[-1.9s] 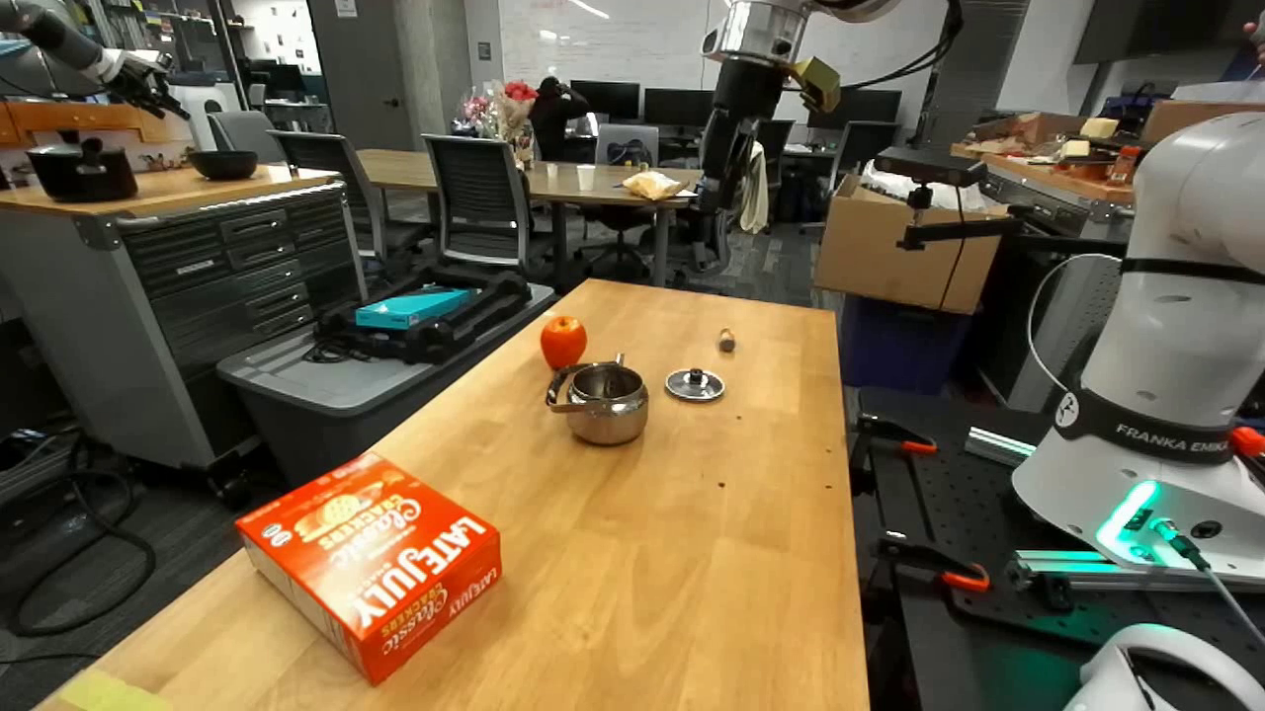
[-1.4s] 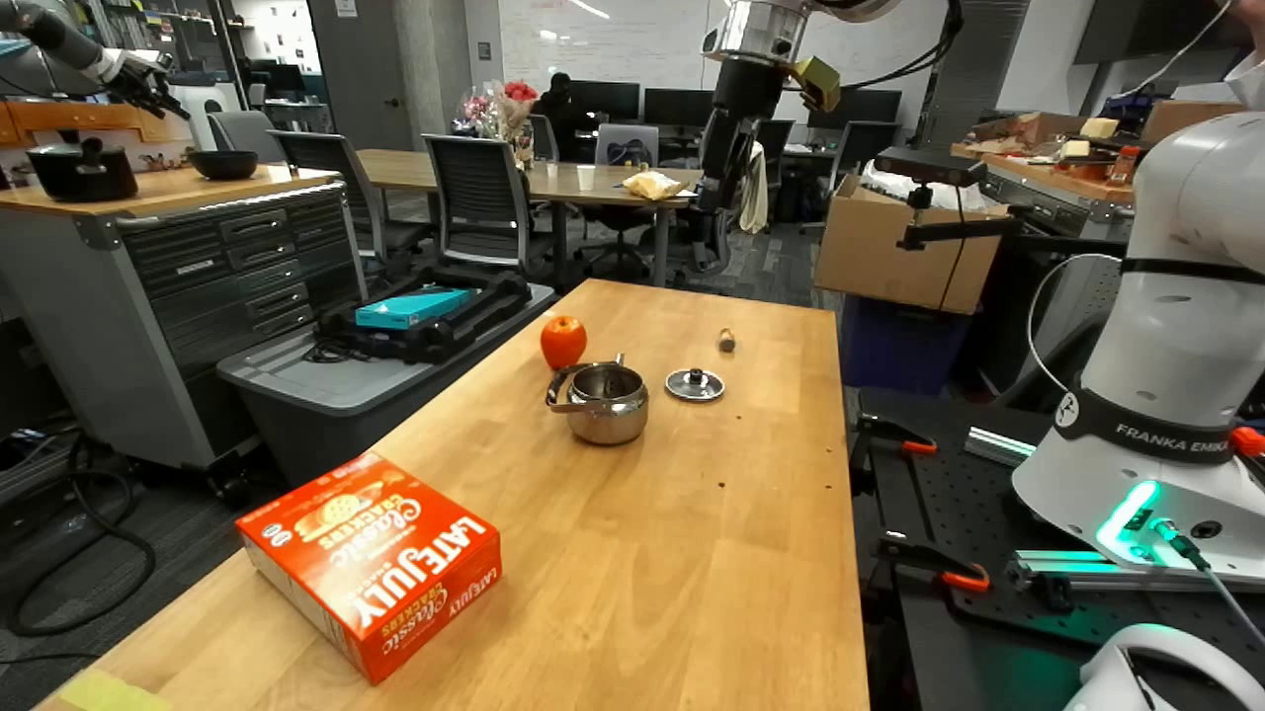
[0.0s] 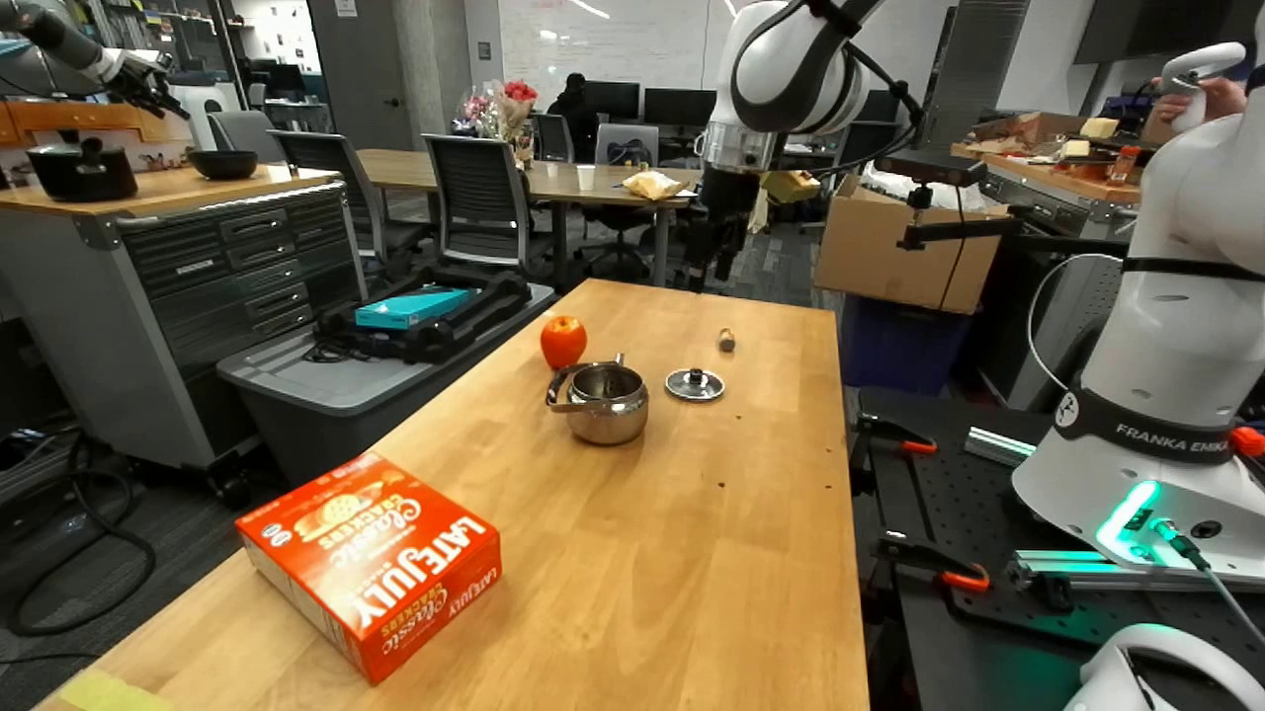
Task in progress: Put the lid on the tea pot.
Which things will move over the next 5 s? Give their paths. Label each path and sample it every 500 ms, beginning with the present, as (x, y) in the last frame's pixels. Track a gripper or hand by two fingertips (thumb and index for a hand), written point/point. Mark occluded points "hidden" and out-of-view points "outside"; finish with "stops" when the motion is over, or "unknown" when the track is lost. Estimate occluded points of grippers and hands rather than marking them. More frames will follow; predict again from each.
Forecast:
round metal lid with black knob: (694, 383) (694, 383) (694, 383) (693, 384) (692, 385) (690, 387) (691, 385) (688, 360) (674, 341) (653, 340) (631, 338)
human hand: (1188, 81)/(1158, 107) (1192, 99)/(1156, 122) outside outside outside outside outside outside outside outside (1172, 26)/(1133, 51)
gripper: (720, 279)/(696, 292) (705, 308)/(681, 321) (706, 336)/(682, 351) (703, 351)/(680, 366) (703, 364)/(682, 379) (697, 377)/(689, 383) (697, 376)/(690, 381) (695, 356)/(688, 360) (689, 311)/(683, 316) (664, 299)/(658, 304) (636, 311)/(631, 317)

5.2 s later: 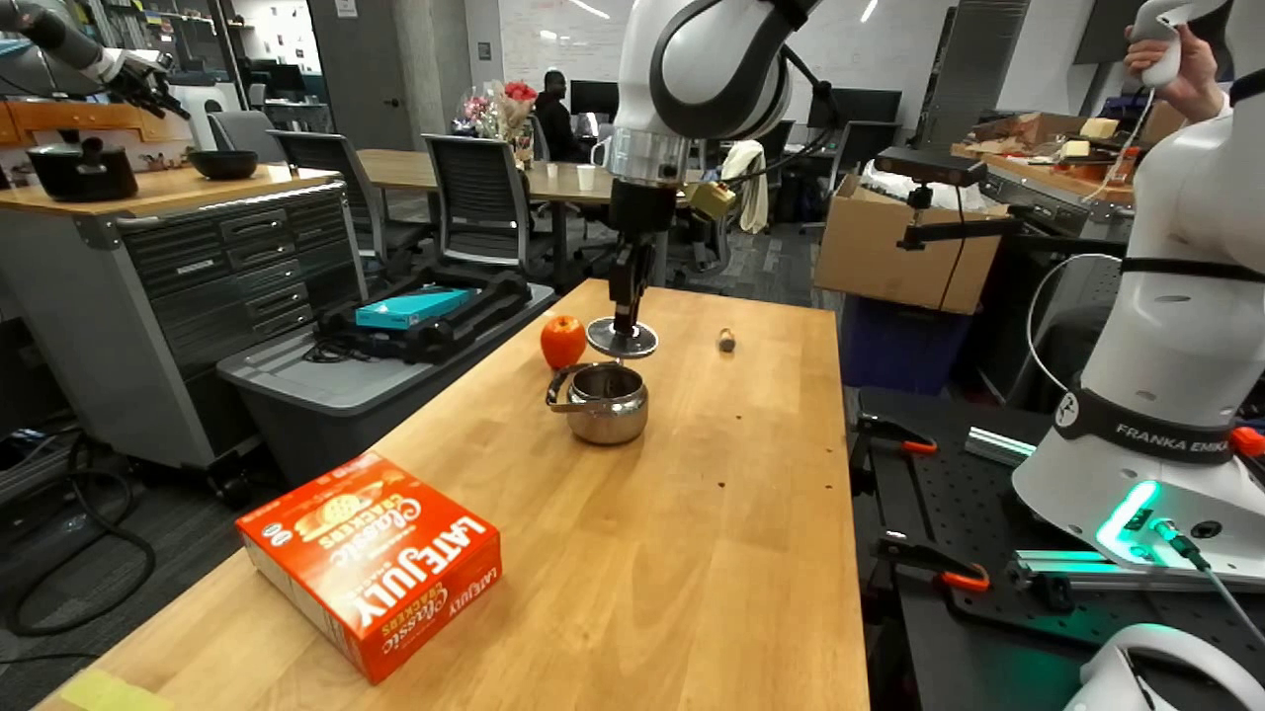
round metal lid with black knob: (623, 338) (615, 354) (608, 371) (607, 374) (607, 377) stops
human hand: (1172, 26)/(1133, 51) (1171, 41)/(1131, 67) (1170, 57)/(1129, 83) (1177, 65)/(1137, 84) (1181, 64)/(1145, 77) (1180, 43)/(1148, 53) (1178, 28)/(1150, 36) outside outside outside outside
gripper: (628, 323)/(623, 330) (615, 340)/(609, 347) (613, 356)/(608, 363) (614, 362)/(608, 369) (614, 363)/(608, 370) (612, 372)/(607, 380) (614, 366)/(603, 380) (635, 338)/(620, 360) (700, 333)/(690, 356) (734, 326)/(726, 346) (739, 321)/(733, 343)

